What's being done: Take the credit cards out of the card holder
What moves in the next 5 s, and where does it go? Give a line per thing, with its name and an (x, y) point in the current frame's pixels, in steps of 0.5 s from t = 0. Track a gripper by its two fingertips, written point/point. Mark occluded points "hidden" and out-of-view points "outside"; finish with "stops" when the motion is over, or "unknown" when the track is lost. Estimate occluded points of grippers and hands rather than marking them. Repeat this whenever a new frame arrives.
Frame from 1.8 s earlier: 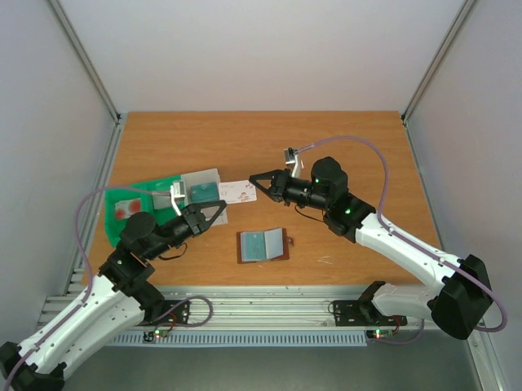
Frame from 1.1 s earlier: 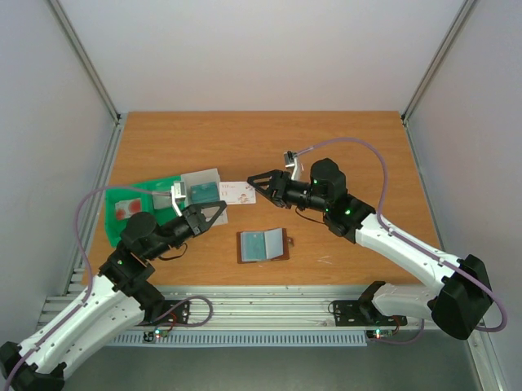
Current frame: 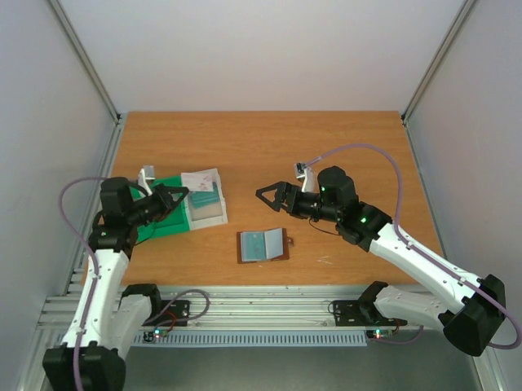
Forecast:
white card with red pattern: (197, 182) (172, 186) (170, 188) (167, 191) (165, 193) (166, 194) (166, 196) (166, 199) (166, 199) (166, 199) hidden
robot's left gripper: (188, 189)/(188, 189) (165, 191)/(165, 191) (159, 195)/(159, 195) (160, 191)/(160, 191) (161, 192)/(161, 192) (162, 193)/(162, 193) (161, 196)/(164, 193) (158, 193)/(164, 188) (154, 192)/(174, 178) (171, 203)/(190, 190) (194, 213)/(210, 202)
robot's right gripper: (255, 200)/(273, 192) (259, 204)/(278, 194) (260, 205)/(280, 195) (262, 204)/(281, 195) (262, 204)/(282, 194) (263, 204)/(282, 194) (264, 207)/(284, 197) (265, 208)/(286, 198) (261, 213)/(283, 204) (261, 226)/(273, 223) (259, 236)/(265, 234)

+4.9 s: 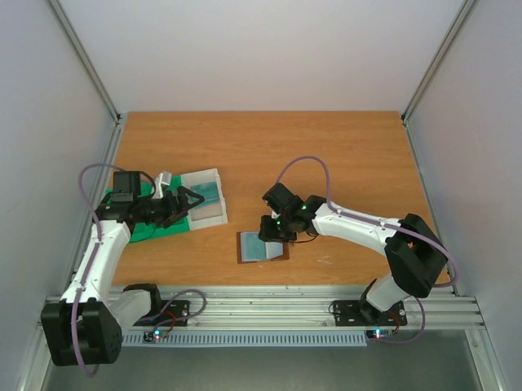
brown card holder: (263, 246) (263, 246) (263, 246) (261, 246) (257, 246) (255, 246) (256, 247) (255, 248) stops
robot's left gripper: (189, 211)/(205, 200) (215, 227)/(230, 221) (223, 231)/(236, 226) (226, 232)/(236, 227) (228, 234)/(237, 229) (232, 234)/(239, 230) (233, 237)/(239, 233) (234, 239)/(241, 234) (233, 239)/(242, 234) (235, 242)/(242, 238) (239, 237)/(242, 236)
robot's right gripper: (259, 236)/(265, 234) (263, 240)/(267, 238) (260, 239)/(263, 238) (260, 240)/(261, 239) (255, 241)/(256, 241) (255, 243)/(257, 242) (257, 244)/(259, 244) (256, 245)/(256, 245) stops

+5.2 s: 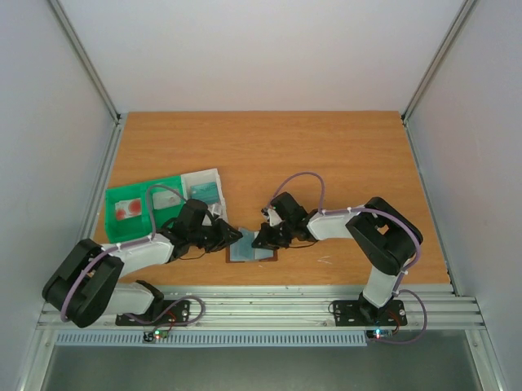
teal VIP card: (244, 244) (247, 244) (251, 243) (253, 242) (257, 240) (264, 240) (272, 240) (273, 241) (273, 241) (269, 241) (268, 241)
brown card holder: (252, 246) (256, 245) (259, 243) (260, 243) (261, 242) (262, 242) (262, 242) (262, 242) (261, 242) (258, 242) (257, 242)
robot's left gripper: (240, 238)/(243, 236) (243, 241)/(247, 238) (244, 241)/(249, 238) (248, 238)/(252, 235) (257, 234)/(262, 231) (261, 235)/(265, 232) (267, 233)/(271, 231) (266, 232)/(272, 229) (254, 237)/(262, 235) (255, 240)/(260, 238) (256, 241)/(260, 239)
robot's right gripper: (252, 243)/(253, 243) (252, 243)/(253, 242) (259, 232)/(262, 231) (260, 234)/(261, 234) (262, 235)/(263, 235) (268, 231)/(270, 230) (287, 225)/(291, 224) (286, 224)/(291, 223) (279, 234)/(283, 233) (277, 235)/(279, 234) (277, 235)/(279, 234)

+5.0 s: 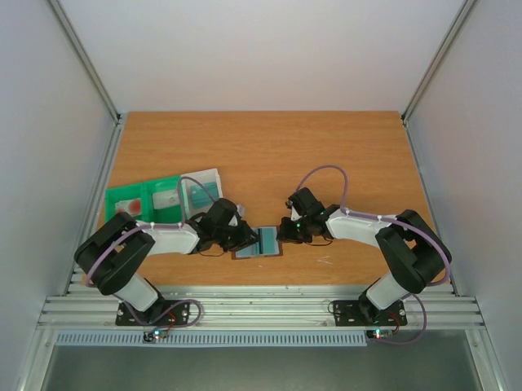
teal VIP card: (268, 241) (268, 241) (266, 241) (263, 240) (263, 240) (263, 240) (263, 240) (260, 238) (254, 235) (248, 232) (241, 223)
robot's left gripper: (256, 241)/(260, 239) (260, 239)/(260, 239) (256, 240)/(256, 240) (251, 235)/(251, 235) (248, 238)/(252, 235) (247, 240)/(253, 237) (253, 239)/(258, 236) (257, 236)/(257, 236) (251, 234)/(251, 234) (242, 228)/(242, 228) (232, 217)/(232, 217)
robot's right gripper: (277, 235)/(279, 234) (277, 235)/(278, 234) (277, 235)/(279, 234) (278, 235)/(281, 234) (270, 230)/(274, 229) (267, 237)/(269, 237) (267, 237)/(268, 237) (268, 237)/(269, 237) (271, 238)/(272, 237) (271, 226)/(274, 224) (266, 226)/(270, 220)

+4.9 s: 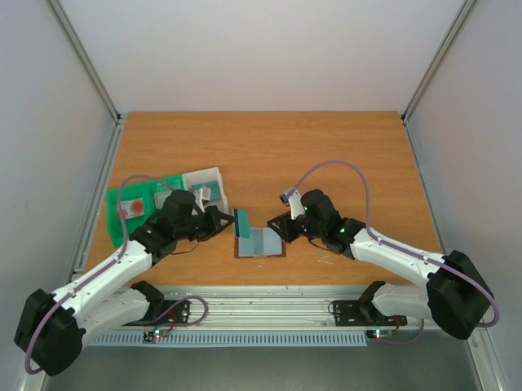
teal VIP card: (241, 223) (239, 223) (241, 224) (242, 223) (242, 223) (245, 219) (259, 206) (253, 203) (246, 200) (242, 200) (236, 201)
robot's left gripper: (234, 219)/(234, 219) (230, 218)/(230, 218) (233, 219)/(233, 219) (235, 219)/(235, 219) (233, 222)/(236, 217) (220, 208)/(235, 198) (214, 209)/(232, 203) (224, 214)/(235, 208) (229, 206)/(233, 203) (230, 205)/(230, 205) (226, 209)/(226, 209)
robot's right gripper: (267, 223)/(271, 218) (248, 243)/(251, 228) (244, 243)/(247, 225) (242, 240)/(243, 229) (244, 231)/(244, 231) (244, 223)/(244, 223) (264, 205)/(264, 205) (259, 201)/(259, 201) (251, 197)/(251, 197) (253, 198)/(253, 198) (253, 206)/(267, 201)

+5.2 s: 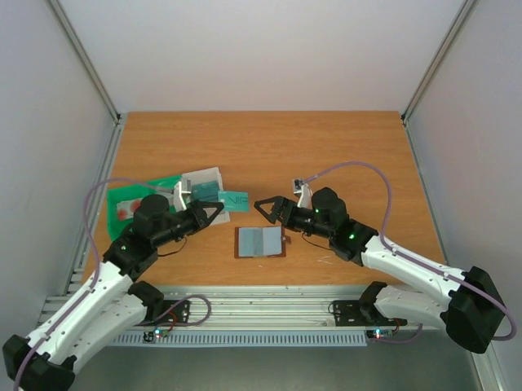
teal VIP card: (233, 201) (223, 199) (207, 192) stops
robot's left gripper: (223, 205)/(223, 205) (215, 197)/(215, 197) (201, 190)/(201, 190) (202, 184)/(202, 184) (203, 184)/(203, 184) (203, 185)/(203, 185) (200, 185)/(202, 185) (199, 187)/(203, 184) (198, 184)/(205, 180) (191, 180)/(208, 172) (186, 192)/(210, 182)
robot's right gripper: (254, 210)/(271, 204) (256, 215)/(276, 207) (262, 219)/(283, 211) (263, 220)/(285, 211) (263, 219)/(285, 210) (264, 221)/(286, 211) (265, 220)/(286, 210) (265, 221)/(287, 210) (270, 217)/(294, 205) (268, 212)/(292, 202) (261, 220)/(283, 211)

